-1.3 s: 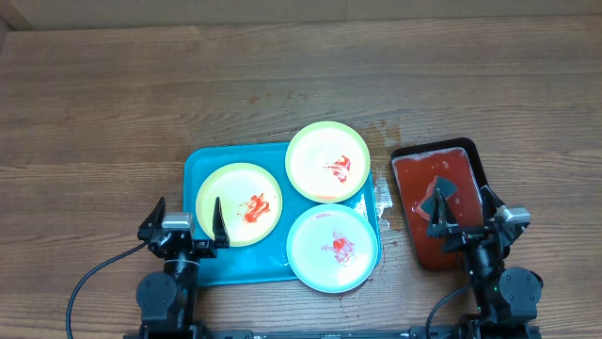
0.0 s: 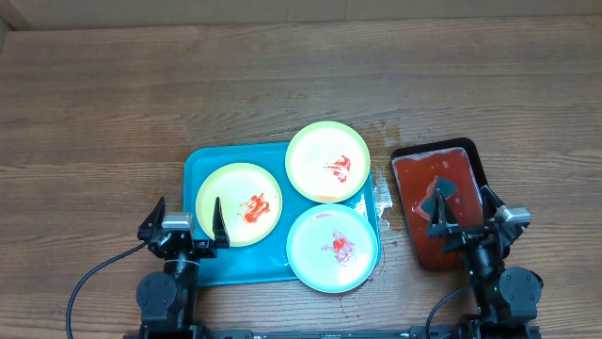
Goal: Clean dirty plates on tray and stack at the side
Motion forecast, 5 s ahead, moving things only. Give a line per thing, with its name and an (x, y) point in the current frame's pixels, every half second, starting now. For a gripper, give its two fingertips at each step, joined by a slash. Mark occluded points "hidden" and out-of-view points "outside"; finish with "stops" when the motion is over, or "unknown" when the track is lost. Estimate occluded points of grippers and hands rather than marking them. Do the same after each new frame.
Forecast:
robot's left gripper: (165, 199)/(216, 199) (165, 199)/(216, 199) (165, 199)/(216, 199) (165, 199)/(216, 199) (165, 199)/(216, 199) (165, 199)/(216, 199) (165, 199)/(216, 199) (165, 199)/(216, 199) (165, 199)/(216, 199) (175, 196)/(225, 201) (176, 179)/(225, 181)
robot's right gripper: (437, 191)/(483, 188) (437, 191)/(483, 188) (437, 191)/(483, 188) (437, 191)/(483, 188) (437, 191)/(483, 188) (427, 197)/(468, 195) (420, 184)/(460, 187) (426, 190)/(472, 203) (433, 180)/(480, 191) (418, 184)/(462, 197) (415, 184)/(459, 197)

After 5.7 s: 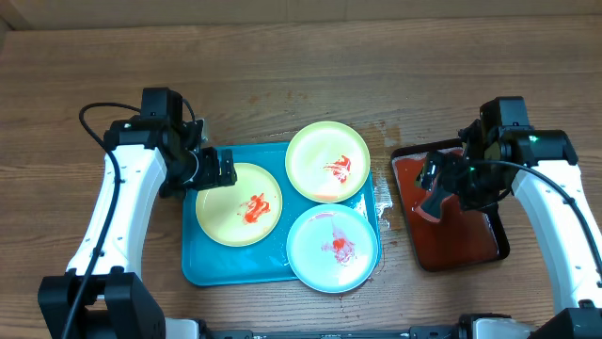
yellow plate with red smear: (239, 204) (239, 204) (239, 204) (239, 204) (239, 204) (240, 204) (241, 202) (248, 188) (251, 184) (253, 186) (255, 187)
robot's left gripper: (190, 186)/(234, 177) (187, 188)/(225, 176) (176, 198)/(212, 186) (188, 200)/(218, 190) (194, 197)/(220, 189) (196, 192)/(217, 186) (200, 190)/(219, 185) (203, 189)/(220, 184) (212, 188)/(212, 188) (213, 190)/(214, 190) (216, 191)/(216, 191)
robot's right gripper: (416, 184)/(459, 200) (416, 182)/(459, 197) (415, 189)/(458, 205) (413, 200)/(456, 216) (411, 205)/(454, 222) (411, 205)/(454, 222) (411, 204)/(454, 221) (411, 203)/(454, 220) (411, 203)/(454, 220) (411, 200)/(453, 216) (410, 191)/(452, 207)

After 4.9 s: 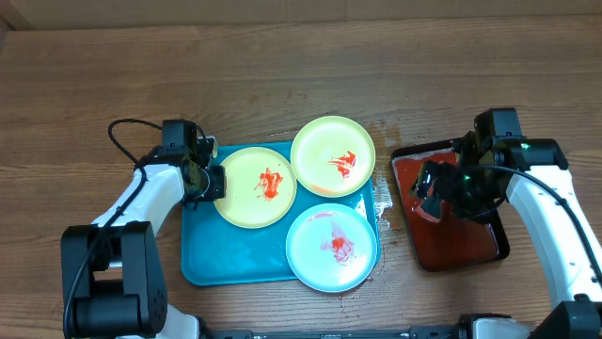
pink and dark green sponge: (435, 201) (435, 201) (435, 201) (435, 201) (436, 199) (438, 193) (440, 186) (448, 177) (467, 164) (483, 153) (483, 153)
robot's right gripper: (410, 193)/(452, 210) (409, 187)/(450, 203) (406, 205)/(442, 229) (425, 189)/(444, 202) (435, 202)/(438, 205) (436, 203)/(436, 203) (433, 192)/(433, 192) (452, 185)/(452, 185) (484, 168)/(484, 168) (489, 167)/(490, 167) (489, 167)/(489, 167)

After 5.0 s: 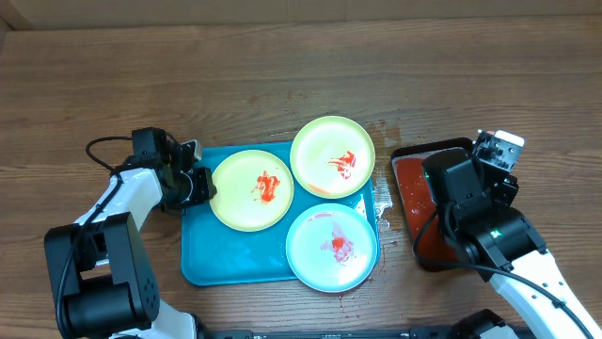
pink and dark green sponge: (483, 153) (484, 152) (491, 134) stops
robot's right gripper: (489, 167)/(489, 167) (488, 165)/(488, 165) (489, 148)/(489, 148) stops

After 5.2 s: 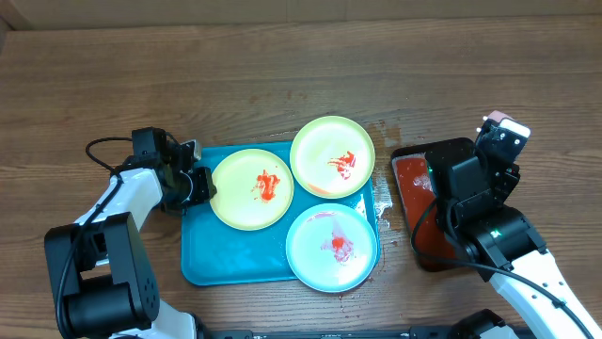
pink and dark green sponge: (493, 132) (493, 132) (493, 132) (469, 161) (445, 189) (422, 191) (368, 180) (315, 186) (262, 195) (254, 194) (245, 194)
robot's right gripper: (492, 148)/(492, 148) (492, 148)/(492, 148) (492, 148)/(492, 148) (460, 180)/(460, 180) (439, 192)/(439, 193) (433, 214)/(433, 214) (374, 181)/(374, 181) (280, 211)/(280, 211) (262, 195)/(262, 195) (258, 180)/(258, 180) (247, 200)/(247, 200)

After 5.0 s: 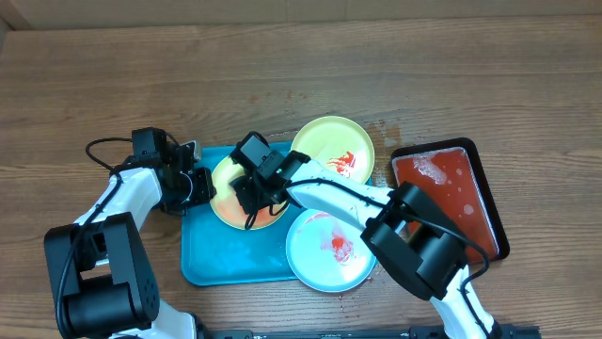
pink and dark green sponge: (245, 194) (240, 193) (260, 178) (264, 187) (243, 208) (253, 193) (270, 182) (250, 207) (247, 198) (274, 174) (279, 180)
robot's right gripper: (247, 200)/(247, 200) (234, 203)/(234, 203) (266, 175)/(266, 175) (283, 186)/(283, 186) (247, 215)/(247, 215) (255, 195)/(255, 195) (285, 178)/(285, 178) (245, 229)/(245, 229) (249, 192)/(249, 192) (282, 179)/(282, 179) (274, 195)/(274, 195)

